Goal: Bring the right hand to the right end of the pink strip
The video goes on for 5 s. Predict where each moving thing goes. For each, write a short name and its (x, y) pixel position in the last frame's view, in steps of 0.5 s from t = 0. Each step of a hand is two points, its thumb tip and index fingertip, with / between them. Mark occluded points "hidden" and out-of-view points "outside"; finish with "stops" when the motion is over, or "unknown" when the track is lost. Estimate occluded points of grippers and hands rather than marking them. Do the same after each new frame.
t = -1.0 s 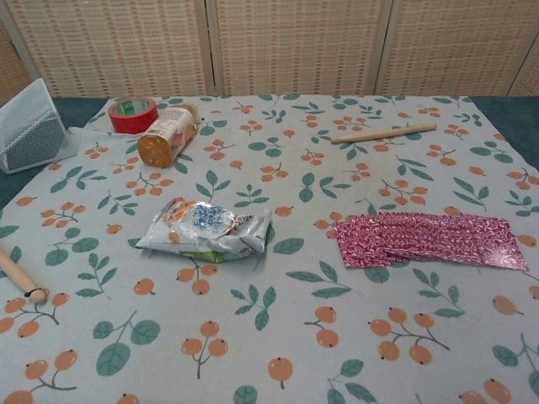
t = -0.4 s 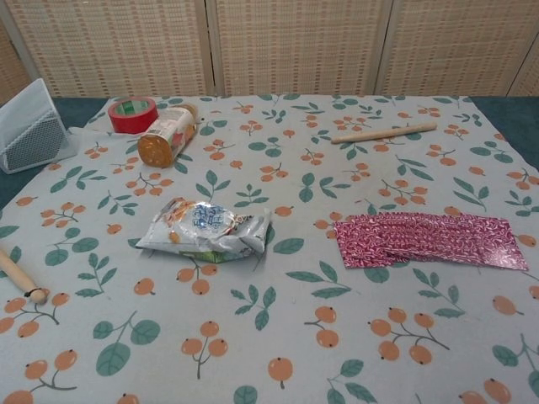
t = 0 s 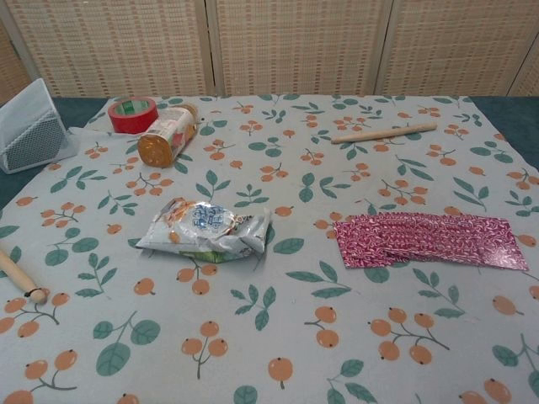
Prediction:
pink patterned playing card: (499, 243) (499, 243) (499, 243) (497, 244) (506, 239) (531, 231) stops
right robot hand: outside outside (537, 254)/(521, 242) (537, 259)/(510, 249) (537, 258)/(517, 247) outside outside (537, 253)/(515, 244) (537, 258)/(516, 250) (536, 246)/(500, 240) (526, 243)/(490, 243)

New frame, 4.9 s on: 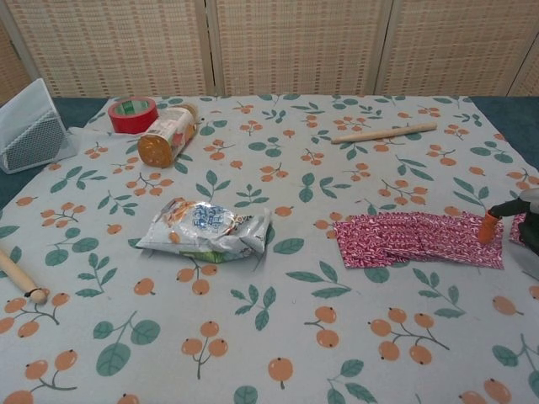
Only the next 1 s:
pink patterned playing card: (481, 241) (507, 249) hidden
right robot hand: (524, 239)/(484, 241) (535, 258)/(512, 253) outside

